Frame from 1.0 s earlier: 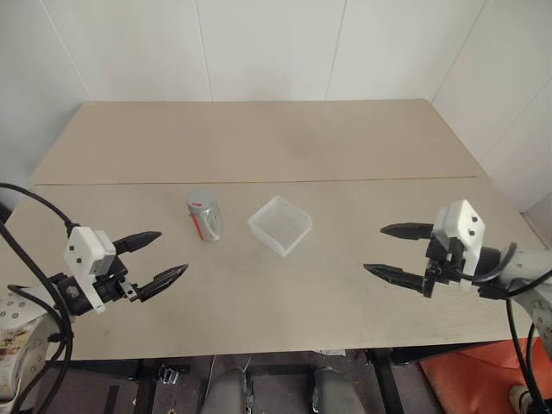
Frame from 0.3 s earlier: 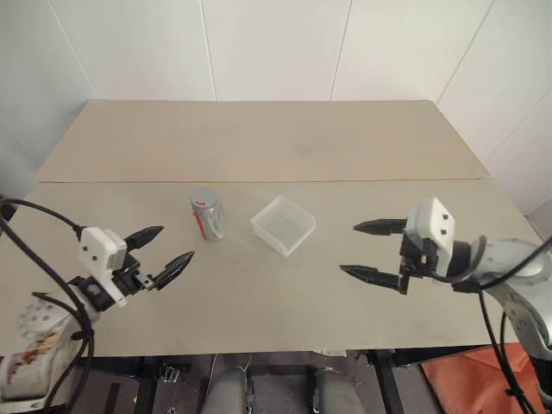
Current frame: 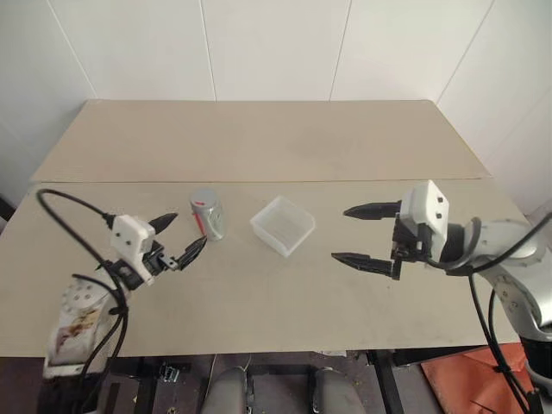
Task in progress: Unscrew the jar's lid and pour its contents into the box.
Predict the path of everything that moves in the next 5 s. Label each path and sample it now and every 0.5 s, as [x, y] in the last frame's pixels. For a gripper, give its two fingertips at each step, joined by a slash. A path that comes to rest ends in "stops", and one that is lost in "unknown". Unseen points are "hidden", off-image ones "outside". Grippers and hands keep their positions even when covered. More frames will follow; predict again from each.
silver jar with red stripe: [208, 217] [208, 217] [209, 217] [214, 211] [258, 219] [260, 223] [253, 227] [253, 217] [256, 213] [245, 215] [243, 215]
gray lid with red mark: [204, 198] [204, 198] [204, 199] [208, 188] [256, 195] [258, 200] [251, 204] [248, 195] [253, 190] [241, 193] [239, 193]
left gripper: [179, 214]/[207, 236] [198, 198]/[229, 217] [202, 198]/[226, 208] [221, 192]/[234, 213] [269, 200]/[275, 226] [271, 204]/[277, 233] [264, 207]/[269, 238] [261, 197]/[270, 225] [266, 194]/[272, 220] [255, 196]/[262, 222] [253, 196]/[261, 222]
right gripper: [342, 213]/[331, 254] [340, 211]/[328, 254] [343, 209]/[329, 252] [290, 169]/[276, 214] [251, 169]/[237, 209] [245, 181]/[243, 217] [229, 192]/[244, 225] [269, 179]/[269, 220] [244, 162]/[224, 199] [294, 154]/[271, 184] [303, 156]/[279, 185]

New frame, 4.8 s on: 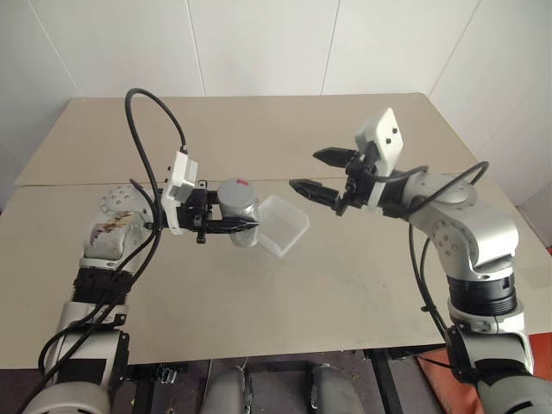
silver jar with red stripe: [241, 216] [245, 213] [250, 210] [249, 210] [249, 212] [250, 212] [249, 211] [244, 201] [250, 169] [269, 163] [257, 176]
gray lid with red mark: [236, 194] [242, 191] [247, 187] [246, 187] [246, 190] [247, 189] [297, 182] [334, 217] [337, 246] stops
left gripper: [251, 197]/[260, 223] [255, 194]/[263, 221] [260, 192]/[266, 219] [259, 192]/[265, 218] [259, 194]/[265, 220] [260, 194]/[266, 220] [259, 193]/[267, 219] [252, 184]/[263, 209] [253, 157]/[270, 166] [275, 161]/[288, 162] [260, 174]/[275, 178]
right gripper: [312, 154]/[288, 182] [289, 159]/[265, 190] [265, 163]/[241, 198] [265, 166]/[244, 205] [265, 169]/[244, 212] [247, 169]/[228, 201] [292, 171]/[276, 191] [334, 204]/[312, 219] [333, 216]/[311, 238] [326, 204]/[308, 234] [322, 200]/[305, 232]

